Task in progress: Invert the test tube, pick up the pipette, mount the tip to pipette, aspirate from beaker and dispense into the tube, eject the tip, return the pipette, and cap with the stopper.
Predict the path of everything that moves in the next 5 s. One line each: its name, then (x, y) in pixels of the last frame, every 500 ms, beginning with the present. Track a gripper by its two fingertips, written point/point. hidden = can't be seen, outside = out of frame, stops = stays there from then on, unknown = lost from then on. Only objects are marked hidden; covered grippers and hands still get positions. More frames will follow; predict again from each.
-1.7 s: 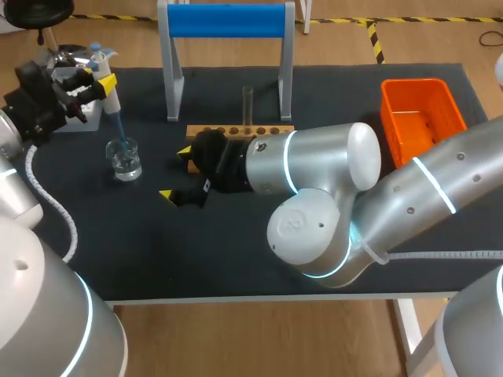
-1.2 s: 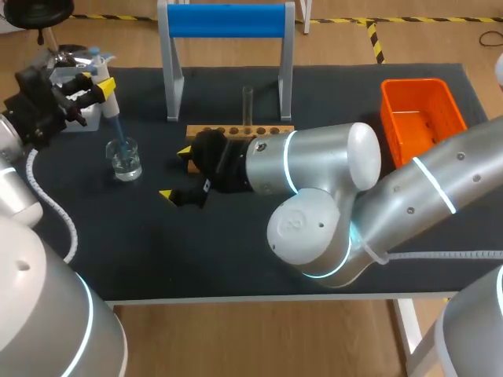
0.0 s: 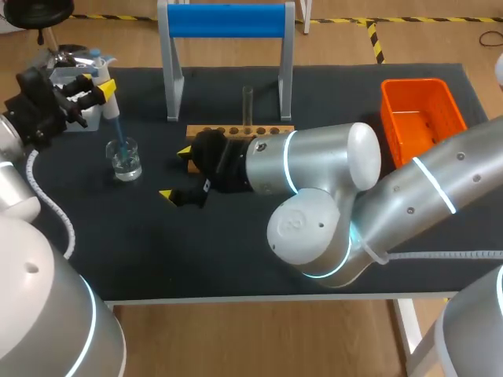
robot's right gripper: (160, 193)/(176, 159) (158, 193)/(173, 157) (170, 171)/(185, 135) (190, 129)/(205, 94) (187, 100)/(192, 65) (170, 67)/(168, 53) (149, 46)/(149, 46) (123, 41)/(123, 41) (100, 42)/(100, 42) (92, 40)/(92, 40) (87, 44)/(87, 44)

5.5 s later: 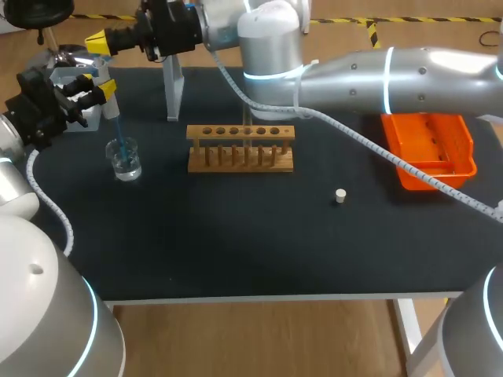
robot's right gripper: (84, 46)/(84, 46) (82, 49)/(82, 49) (84, 55)/(84, 55) (87, 63)/(87, 63) (91, 48)/(89, 37) (155, 59)/(152, 33) (222, 74)/(218, 46) (266, 86)/(261, 59) (275, 106)/(269, 78) (272, 119)/(265, 92) (259, 125)/(254, 99)

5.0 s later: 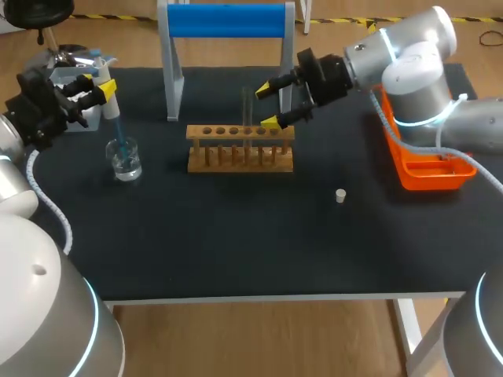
white pipette with blue tip: (108, 100) (108, 100) (108, 100) (108, 100) (108, 100) (108, 100) (113, 81) (118, 62) (144, 39) (183, 13) (211, 2)
robot's left gripper: (106, 75)/(113, 81) (106, 75)/(113, 81) (106, 75)/(113, 81) (106, 75)/(113, 81) (106, 75)/(113, 81) (106, 75)/(113, 81) (106, 68)/(114, 74) (109, 44)/(117, 50) outside/(150, 4) outside outside
robot's right gripper: (259, 125)/(254, 99) (246, 127)/(242, 101) (238, 126)/(236, 99) (235, 128)/(232, 100) stops

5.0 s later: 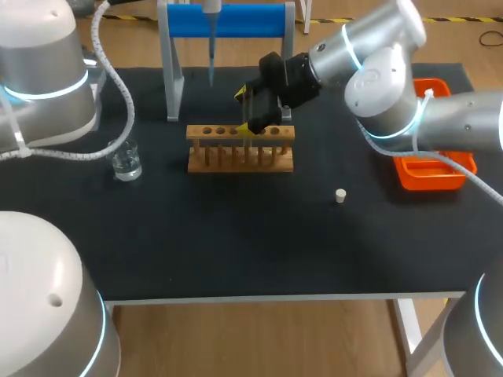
white pipette with blue tip: (211, 2) (230, 1) (244, 3) (247, 6) stops

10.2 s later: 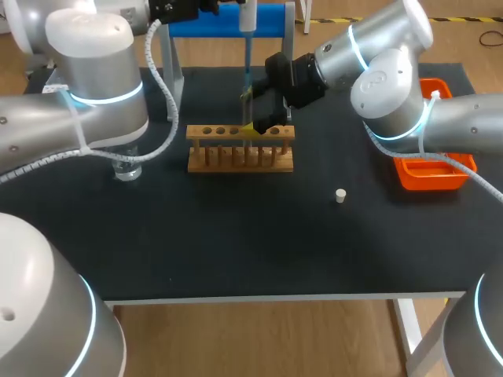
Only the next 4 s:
robot's left gripper: outside outside outside outside outside outside outside outside outside/(259, 1)

